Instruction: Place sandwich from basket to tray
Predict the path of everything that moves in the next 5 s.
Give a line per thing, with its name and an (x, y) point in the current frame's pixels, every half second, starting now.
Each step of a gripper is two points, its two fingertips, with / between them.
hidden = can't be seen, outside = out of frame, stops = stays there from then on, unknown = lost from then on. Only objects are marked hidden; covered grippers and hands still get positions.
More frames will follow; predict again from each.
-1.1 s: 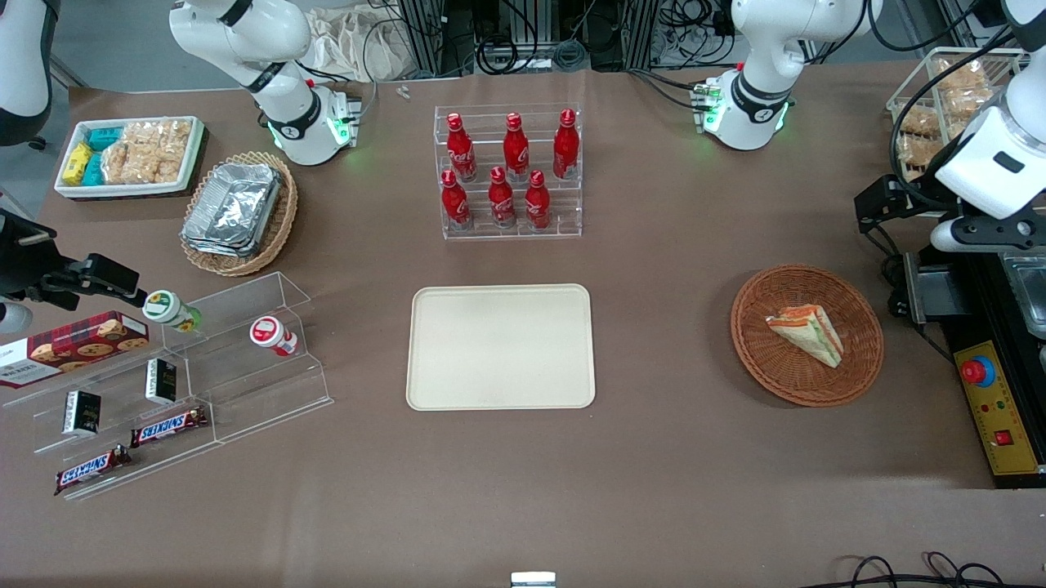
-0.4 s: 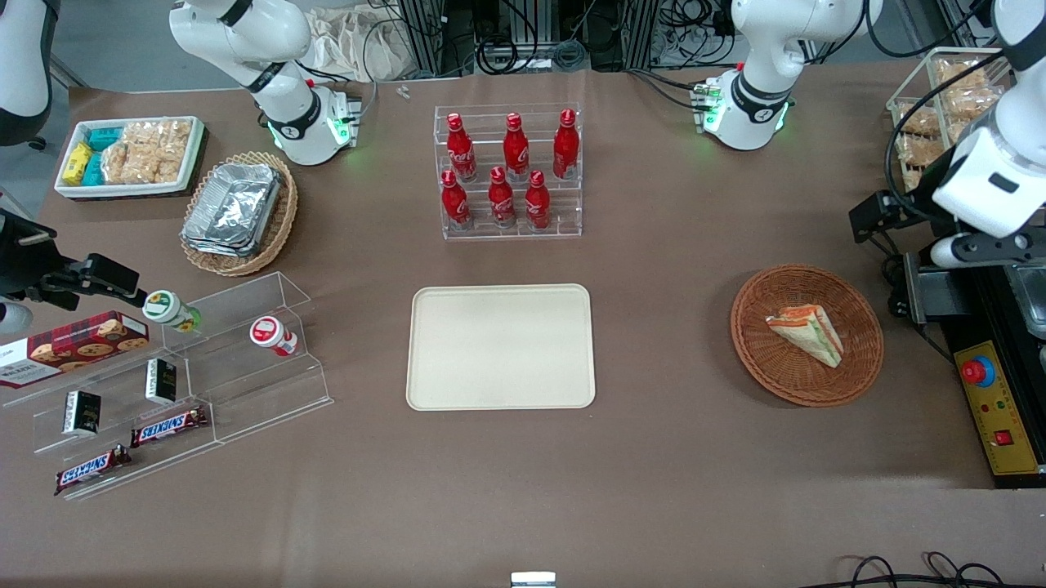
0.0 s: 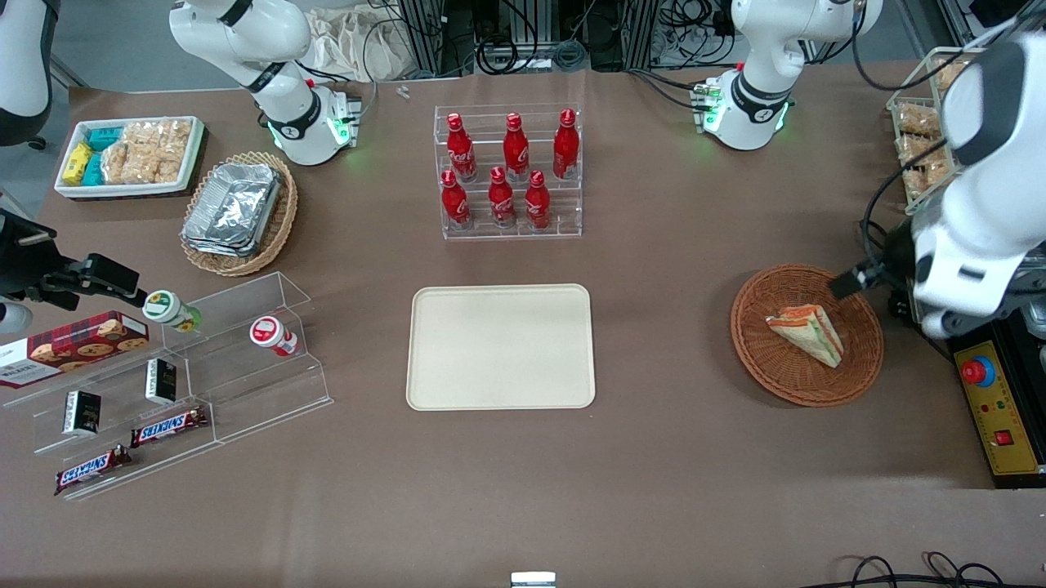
triangular sandwich: (807, 332) (807, 332) (807, 332) (807, 332) (807, 329) (806, 325) (763, 303) (698, 289) (631, 319) (579, 344) (569, 353)
gripper: (836, 296)/(890, 269) (800, 339)/(834, 301) (812, 338)/(838, 300) (806, 339)/(829, 303) (797, 343)/(819, 310) (801, 335)/(809, 323) (785, 291)/(792, 284) (677, 265)/(685, 261) (611, 288)/(620, 287) (568, 321)/(576, 321) (556, 334)/(564, 334)

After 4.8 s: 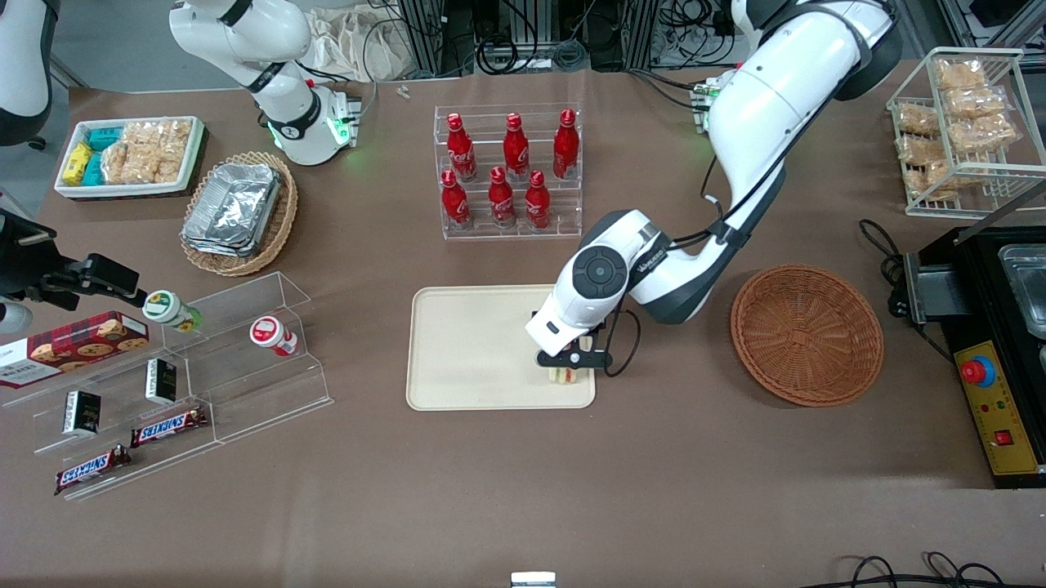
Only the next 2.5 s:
gripper: (557, 332)/(565, 332) (561, 338)/(570, 338) (548, 340)/(588, 337) (592, 313)/(647, 303) (745, 274)/(806, 267) (866, 216)/(933, 213)

